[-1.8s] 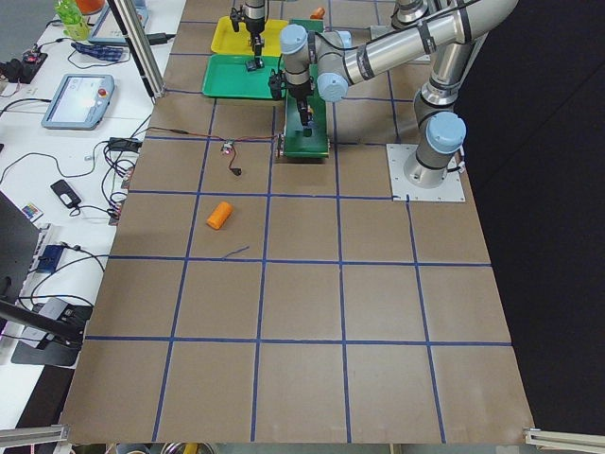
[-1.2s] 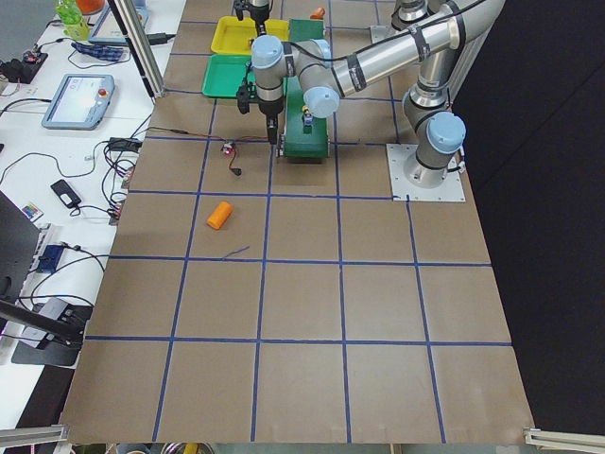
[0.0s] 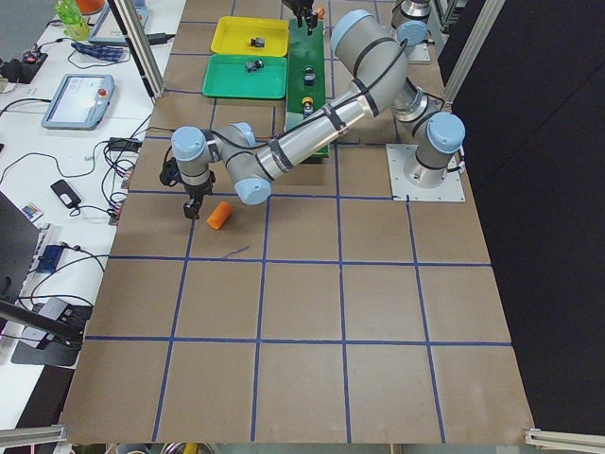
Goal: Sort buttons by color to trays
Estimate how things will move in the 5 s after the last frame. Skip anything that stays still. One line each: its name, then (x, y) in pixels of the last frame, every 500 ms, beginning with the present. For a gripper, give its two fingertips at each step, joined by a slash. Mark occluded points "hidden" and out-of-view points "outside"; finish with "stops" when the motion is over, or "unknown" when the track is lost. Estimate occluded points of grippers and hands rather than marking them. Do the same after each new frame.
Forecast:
orange cylinder: (219, 215) (219, 215) (220, 215) (223, 210) (229, 201) (239, 187) (284, 129) (300, 117) (305, 121) (306, 118) (306, 114)
yellow push button: (307, 106) (307, 104) (307, 101) (307, 98) (307, 96) (307, 93) (307, 89) hidden hidden hidden (307, 77)
green push button: (309, 77) (309, 75) (309, 72) (309, 69) (309, 67) (309, 65) hidden hidden hidden hidden (309, 49)
robot's left gripper: (198, 217)/(210, 195) (204, 221)/(215, 199) (211, 222)/(222, 200) (217, 224)/(227, 202) (224, 218)/(232, 196) (248, 173)/(250, 150) (288, 131)/(286, 111) (302, 125)/(300, 106) (300, 125)/(299, 106) (285, 100)/(285, 80) (281, 77)/(281, 58)

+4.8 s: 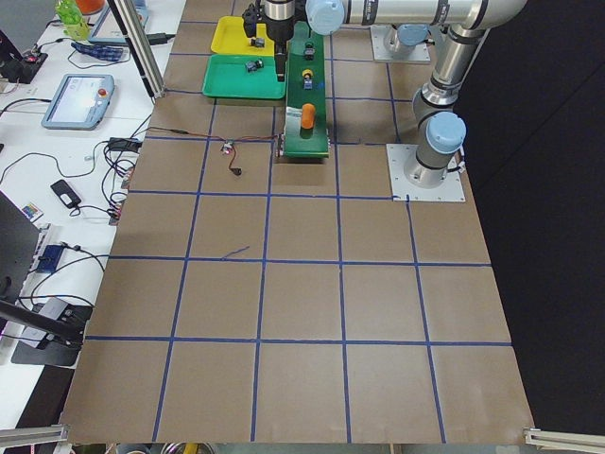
orange cylinder: (307, 116) (305, 112) (305, 109) (305, 106) (305, 103) (305, 100) (305, 96) (305, 93) (305, 90) (305, 87) (305, 84)
yellow push button: (307, 78) (307, 76) (307, 73) (307, 70) (307, 68) (307, 65) (307, 62) (307, 59) (307, 57) (307, 54) (307, 52)
green push button: (309, 51) (309, 48) (309, 45) (308, 42) (305, 42) (295, 47) (274, 63) (257, 75) stops
robot's right gripper: (310, 37)/(295, 36) (315, 40)/(299, 39) (319, 44)/(304, 43) (317, 46)/(307, 45) (314, 46)/(306, 45) (293, 42)/(286, 41) (268, 59)/(260, 59) (265, 68)/(250, 66) (265, 51)/(249, 49) (277, 31)/(261, 30) (296, 29)/(280, 29)

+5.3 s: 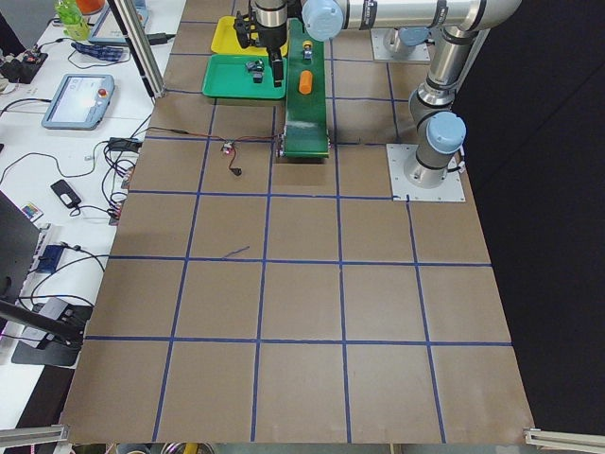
orange cylinder: (305, 82) (305, 79) (305, 76) (305, 73) (305, 70) (305, 68) (305, 65) (305, 62) (305, 60) (305, 57) (305, 55)
robot's right gripper: (307, 33)/(291, 34) (318, 34)/(302, 35) (318, 37)/(301, 37) (317, 39)/(301, 39) (318, 41)/(303, 41) (312, 40)/(305, 40) (282, 31)/(274, 30) (255, 39)/(245, 37) (262, 36)/(243, 35) (276, 11)/(255, 11) (284, 4)/(262, 3)

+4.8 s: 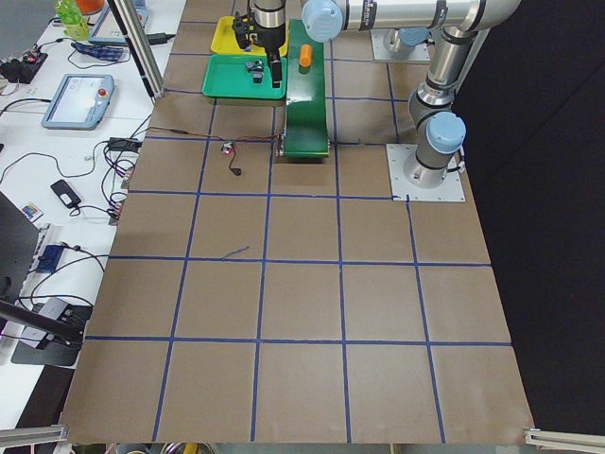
orange cylinder: (305, 56) (305, 53) (305, 51) (305, 48) (305, 45) (305, 43) (305, 40) (305, 37) (305, 35) stops
robot's right gripper: (280, 4)/(259, 4) outside outside outside outside outside stops

